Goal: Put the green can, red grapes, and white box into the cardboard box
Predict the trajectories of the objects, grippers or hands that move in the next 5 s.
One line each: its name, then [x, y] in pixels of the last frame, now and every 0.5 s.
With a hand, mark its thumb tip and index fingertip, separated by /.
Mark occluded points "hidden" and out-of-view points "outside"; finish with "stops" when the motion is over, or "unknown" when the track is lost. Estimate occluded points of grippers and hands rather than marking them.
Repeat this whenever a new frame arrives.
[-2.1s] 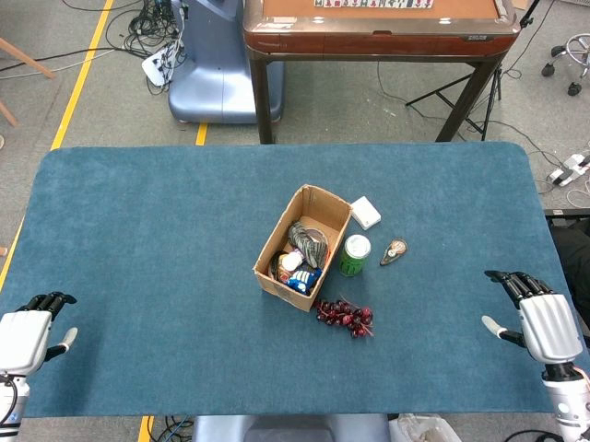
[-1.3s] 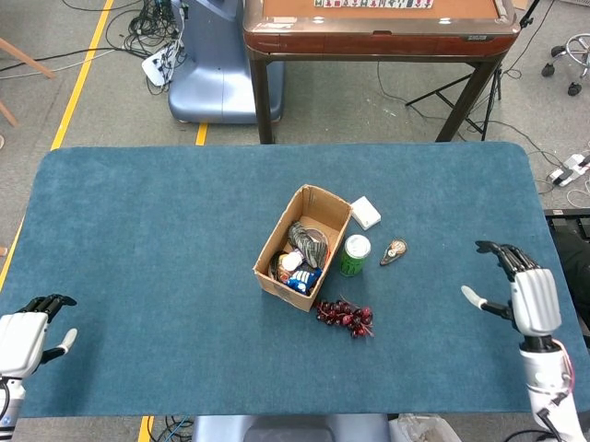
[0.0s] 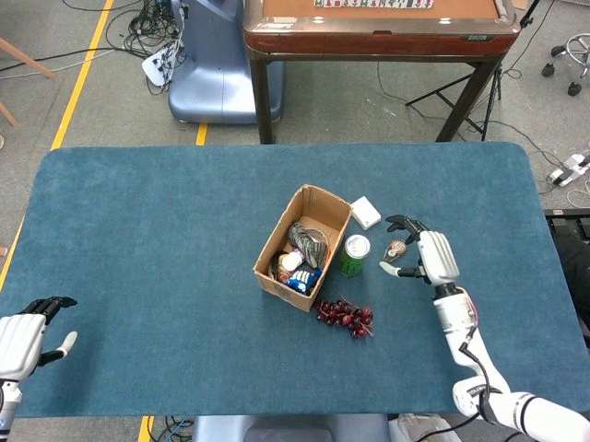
green can: [354, 255] [354, 255] [354, 255] [355, 257] [361, 255] [383, 257] [393, 250] [360, 230] [319, 220] [316, 224] [322, 225]
right hand: [381, 263]/[386, 219] [366, 267]/[370, 224] [358, 269]/[360, 225] [353, 270]/[356, 229] [357, 269]/[363, 233] [379, 273]/[387, 238] [388, 270]/[399, 231] [354, 251]/[366, 210] [311, 241]/[320, 195] [306, 254]/[311, 183] [340, 283]/[331, 220]

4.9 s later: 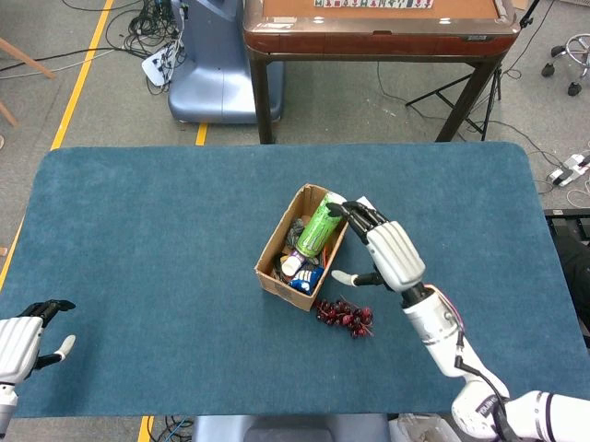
red grapes: [345, 317] [345, 317] [345, 317] [345, 317] [345, 317] [345, 317] [346, 317] [348, 317] [355, 312] [358, 292] [320, 252]
left hand: [74, 336]/[75, 307] [74, 336]/[76, 307] [74, 336]/[75, 307] [73, 336]/[74, 308] [71, 338]/[71, 320] [67, 343]/[66, 331] stops
right hand: [333, 274]/[327, 206] [371, 320]/[347, 273] [377, 328]/[353, 282] [371, 331]/[346, 287] [362, 332]/[337, 290] [357, 333]/[333, 293] [353, 332]/[332, 295] [352, 327]/[333, 299] [363, 322]/[346, 296] [369, 306]/[350, 276] [331, 268]/[313, 236]

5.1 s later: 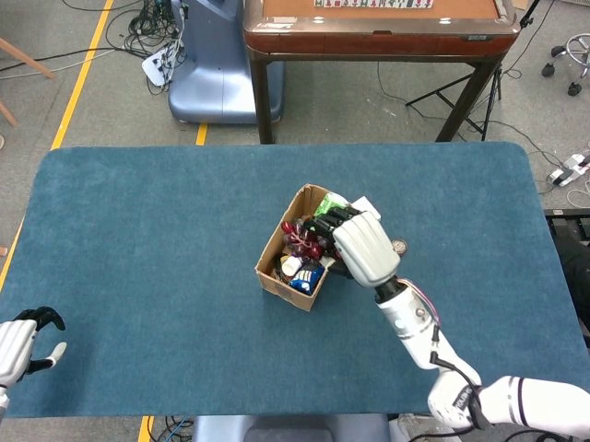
red grapes: [310, 243] [295, 246] stops
right hand: [322, 260]/[304, 227] [305, 252]/[289, 196] [342, 257]/[327, 205] [407, 249]/[405, 229] [407, 250]/[400, 227] [397, 257]/[387, 231] [393, 259]/[382, 234] [395, 260]/[385, 238] [395, 260]/[388, 243] stops

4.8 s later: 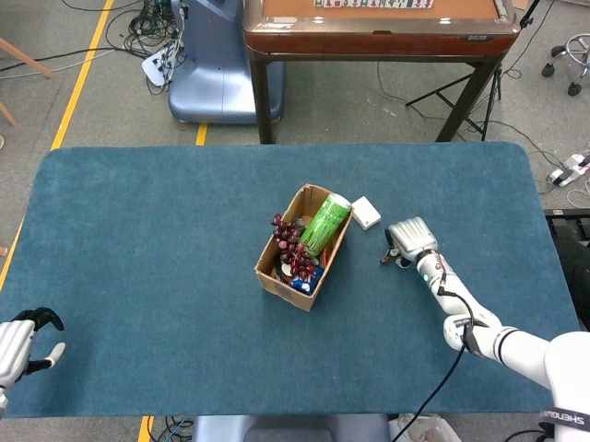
correction tape dispenser: [395, 250] [387, 249] [361, 237] [305, 236] hidden hidden hidden hidden hidden hidden hidden
right hand: [397, 260]/[391, 245] [392, 259]/[383, 241] [365, 247]/[356, 226] [307, 246]/[299, 226] [312, 239]/[292, 190] [369, 214]/[361, 169] [402, 202]/[398, 145] [397, 208]/[391, 159] [387, 214]/[380, 168] [376, 219]/[366, 177] [369, 224]/[357, 186]

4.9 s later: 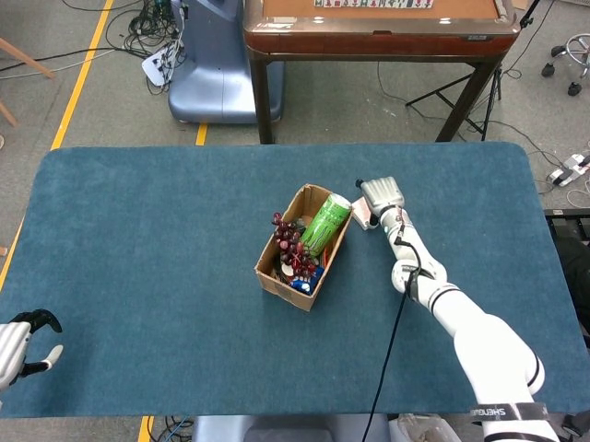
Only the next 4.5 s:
small white box: [365, 213] [366, 215] [367, 217] [369, 216] [373, 207] [385, 203] [346, 221] [322, 240] [315, 248] [315, 249]
right hand: [369, 224]/[358, 185] [370, 226]/[357, 191] [371, 228]/[359, 197] [373, 227]/[363, 199] [380, 221]/[366, 189] [394, 221]/[376, 183] [358, 240]/[335, 200] [332, 254]/[297, 201] [342, 253]/[318, 207] [395, 257]/[386, 220]

